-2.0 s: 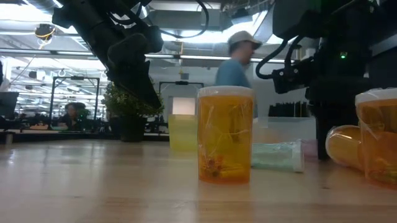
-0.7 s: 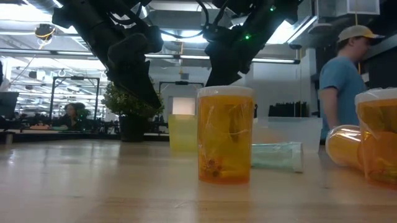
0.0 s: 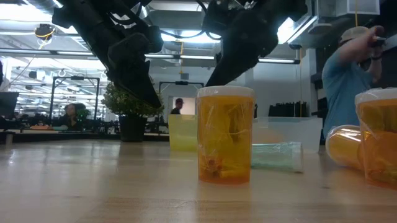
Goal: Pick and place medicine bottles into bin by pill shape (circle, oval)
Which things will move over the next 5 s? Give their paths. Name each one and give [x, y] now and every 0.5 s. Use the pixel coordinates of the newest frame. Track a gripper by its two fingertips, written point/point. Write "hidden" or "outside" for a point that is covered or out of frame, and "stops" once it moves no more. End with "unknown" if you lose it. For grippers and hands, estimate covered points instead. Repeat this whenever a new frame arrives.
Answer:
robot's right gripper: [205, 94]/[203, 96] [211, 137]/[209, 132] [211, 142]/[210, 136] [214, 150]/[211, 144] [227, 156]/[222, 152] [226, 154]/[225, 152] [202, 109]/[201, 107] [198, 103]/[201, 101] [212, 90]/[215, 88] [255, 90]/[254, 94] [268, 80]/[265, 88]

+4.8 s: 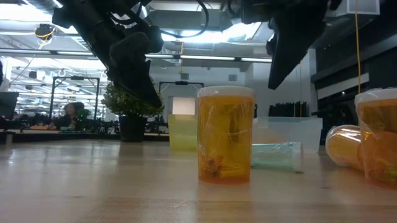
green medicine bottle: [276, 157] [276, 157] [276, 157] [276, 157] [275, 155] [252, 146] hidden hidden hidden hidden hidden
robot's right gripper: [270, 89]/[268, 94] [259, 68]/[258, 80] [276, 109]/[274, 118] [269, 157]/[268, 159] [259, 173]/[260, 170] [242, 160]/[246, 158] [213, 107]/[218, 105] [206, 108]/[215, 105] [253, 92]/[260, 88] [321, 72]/[328, 68] [365, 62]/[373, 68]

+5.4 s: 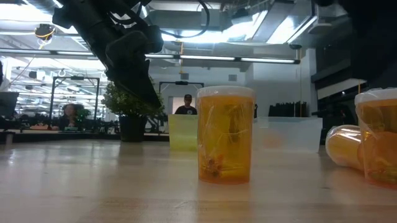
orange medicine bottle: [225, 135] [225, 135] [225, 135] [225, 135] [225, 135] [225, 135] [225, 135] [225, 135] [235, 134] [266, 134] [274, 134]
robot's left gripper: [158, 106]/[158, 106] [158, 106]/[158, 106] [158, 106]/[158, 106] [158, 106]/[158, 105] [165, 98]/[165, 98] [160, 59]/[160, 59] [151, 69]/[151, 68] [196, 88]/[196, 88] [225, 141]/[225, 141] [252, 125]/[252, 125] [257, 118]/[257, 118]
robot's right gripper: [349, 90]/[361, 91] [341, 89]/[349, 83] [336, 99]/[343, 98] [370, 108]/[374, 122] outside outside outside outside outside outside outside

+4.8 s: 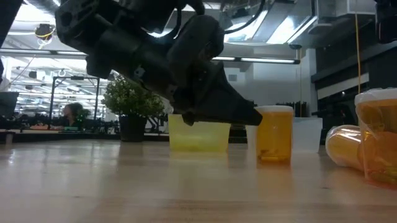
orange medicine bottle: [388, 138] [388, 138] [388, 138] [363, 137] [309, 135] [284, 135] [278, 135] [275, 134] [280, 134] [287, 134] [288, 134]
orange medicine bottle: [357, 148] [357, 148] [357, 148] [354, 148] [346, 148] [331, 145] [328, 145] [326, 145] [327, 145] [331, 145] [332, 145]
robot's left gripper: [256, 120]/[256, 120] [252, 115]/[253, 114] [249, 113]/[249, 113] [250, 114]/[250, 114] [250, 114]/[250, 114] [249, 116]/[249, 116] [249, 115]/[249, 114] [287, 97]/[288, 97] [279, 132]/[279, 131] [271, 133]/[271, 132] [250, 157]/[250, 156]
robot's right gripper: outside outside outside outside [317, 140]/[316, 153] [295, 152]/[299, 158] [287, 140]/[291, 147] [323, 83]/[323, 99] [326, 72]/[325, 85] [325, 75]/[325, 87] [333, 89]/[332, 97]

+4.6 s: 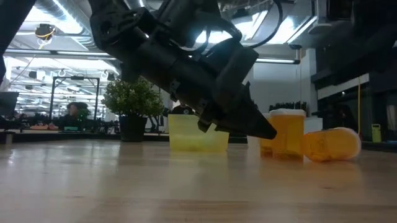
robot's left gripper: [270, 133]/[270, 133] [232, 148]/[232, 148] [168, 44]/[168, 44] [138, 26]/[138, 26] [126, 31]/[126, 31] [127, 46]/[127, 46] [125, 45]/[125, 45] [114, 67]/[114, 67] [99, 88]/[99, 88] stops
robot's right gripper: [327, 79]/[327, 90] [339, 91]/[337, 100] [351, 94]/[348, 103] [326, 88]/[327, 100] [299, 81]/[305, 92] [301, 85]/[306, 94] [302, 85]/[306, 95] [303, 85]/[307, 95] [305, 86]/[308, 97] [307, 87]/[310, 98] [309, 91]/[309, 101]

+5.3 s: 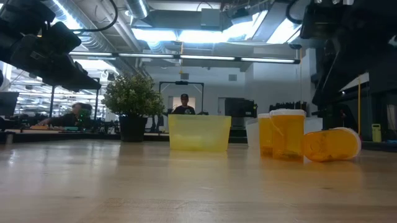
orange medicine bottle: [332, 145] [332, 145] [332, 145] [332, 145] [333, 145] [343, 138] [347, 111] [301, 76] [290, 84] [279, 92] [270, 99]
robot's right gripper: [319, 102]/[311, 109] [325, 98]/[309, 101] [328, 122]/[308, 120] [337, 155]/[314, 146] [340, 169]/[314, 157] [339, 167]/[320, 157] [353, 120]/[340, 114] [296, 92]/[299, 86] [280, 108]/[286, 105] [265, 110]/[274, 107] [264, 110]/[274, 107]

